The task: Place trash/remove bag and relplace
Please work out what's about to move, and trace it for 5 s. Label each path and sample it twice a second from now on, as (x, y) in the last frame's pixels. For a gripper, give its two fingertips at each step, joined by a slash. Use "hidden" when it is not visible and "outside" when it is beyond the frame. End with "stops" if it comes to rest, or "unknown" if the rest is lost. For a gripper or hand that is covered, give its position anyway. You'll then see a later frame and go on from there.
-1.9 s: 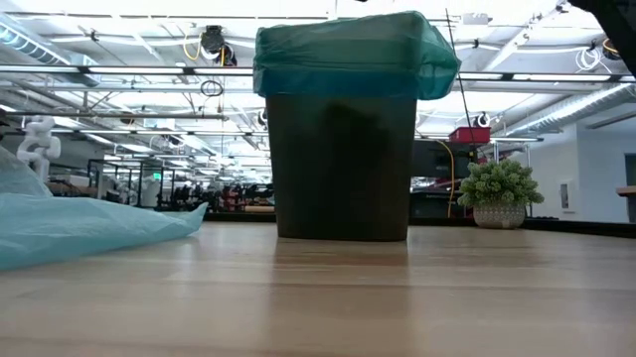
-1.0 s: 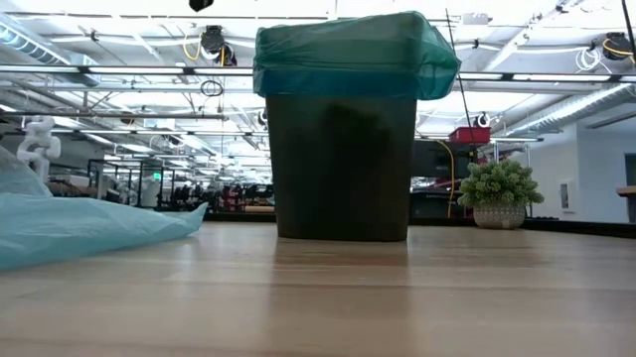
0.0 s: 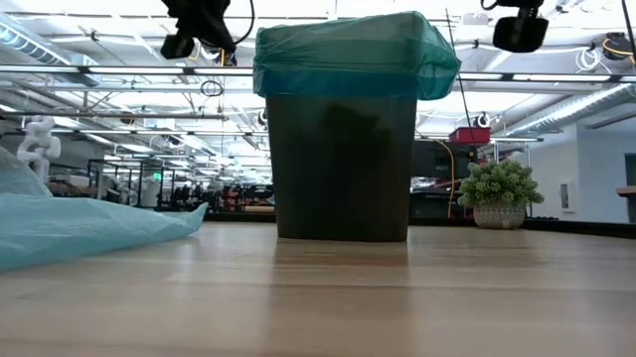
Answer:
teal bag filled with trash: (348, 114) (348, 114) (348, 114) (345, 114) (338, 108) (334, 94) (334, 98) (336, 101) stops
robot's left gripper: (228, 32)/(228, 32) (232, 42)/(232, 42) (232, 45)/(232, 45) (232, 44)/(232, 44) (232, 44)/(232, 44) (244, 6)/(244, 6) outside (232, 4)/(232, 4) stops
robot's right gripper: outside (505, 20)/(506, 45) (480, 79)/(477, 109) (433, 93)/(432, 116) outside outside outside outside (448, 25)/(454, 43) (421, 33)/(426, 55) (422, 15)/(428, 36)

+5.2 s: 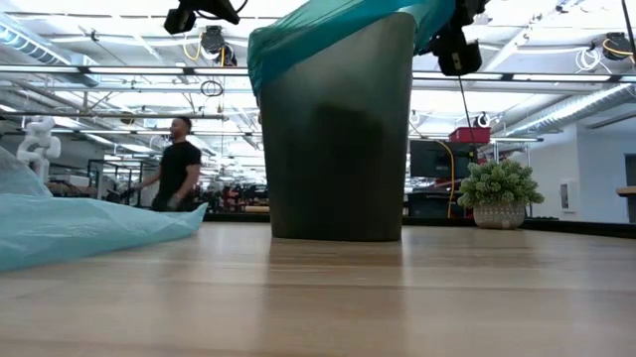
robot's right gripper: (417, 30)/(423, 49) (415, 22)/(416, 23) outside outside (403, 26)/(409, 40) outside (408, 9)/(413, 20) (415, 21)/(423, 36) (416, 22)/(418, 27) (411, 19)/(415, 28) outside

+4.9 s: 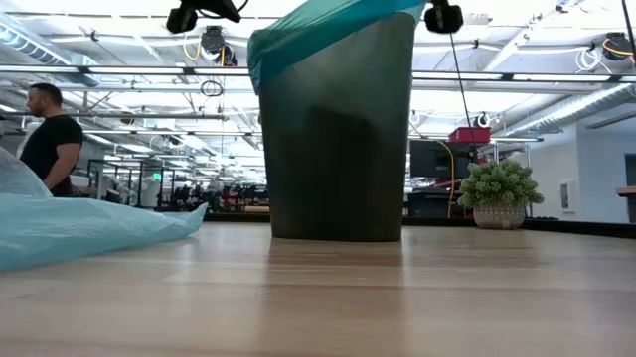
robot's left gripper: (233, 1)/(233, 1) outside outside (203, 51)/(203, 51) (252, 76)/(254, 71) (274, 101)/(279, 86) (285, 4)/(285, 4) outside outside outside outside
robot's right gripper: (398, 2)/(398, 2) outside outside outside outside outside outside outside (407, 8)/(415, 27) (416, 35)/(419, 44) (407, 40)/(407, 41)

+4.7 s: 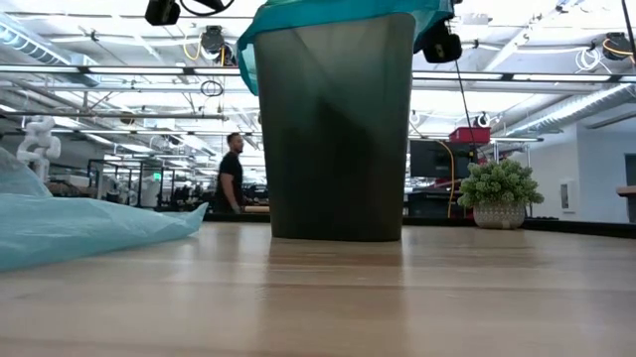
dark translucent trash bin: (335, 127) (335, 127) (335, 127) (335, 127) (335, 127) (335, 127) (323, 121) (308, 113) (307, 93) (315, 98) (312, 119)
teal bag filled with trash: (334, 97) (332, 97) (330, 96) (329, 96) (329, 96) (329, 96) (318, 92) (304, 87) (302, 69) (310, 72) (310, 92)
robot's left gripper: outside outside outside outside outside outside (257, 7)/outside (242, 48)/(239, 47) (256, 3)/(256, 2) outside outside
robot's right gripper: (410, 37)/(414, 49) (405, 31)/(405, 31) outside outside outside outside outside outside outside stops

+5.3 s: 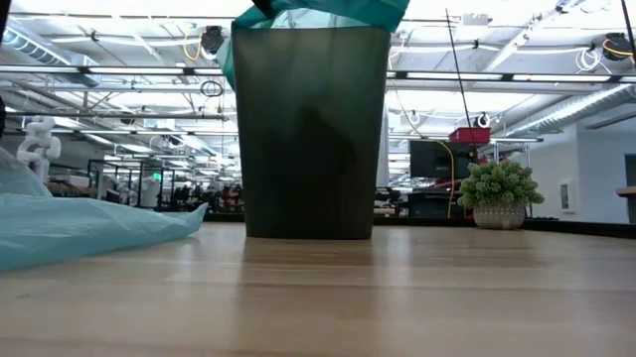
teal bag filled with trash: (310, 103) (310, 103) (309, 93) (307, 79) (309, 57) (306, 44) (304, 28) stops

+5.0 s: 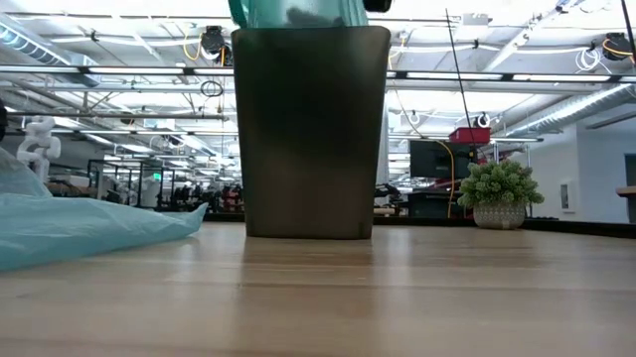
teal bag filled with trash: (304, 26) (305, 44) (305, 43) (307, 41) (308, 40) (310, 40) (310, 41) (310, 42) (309, 41) stops

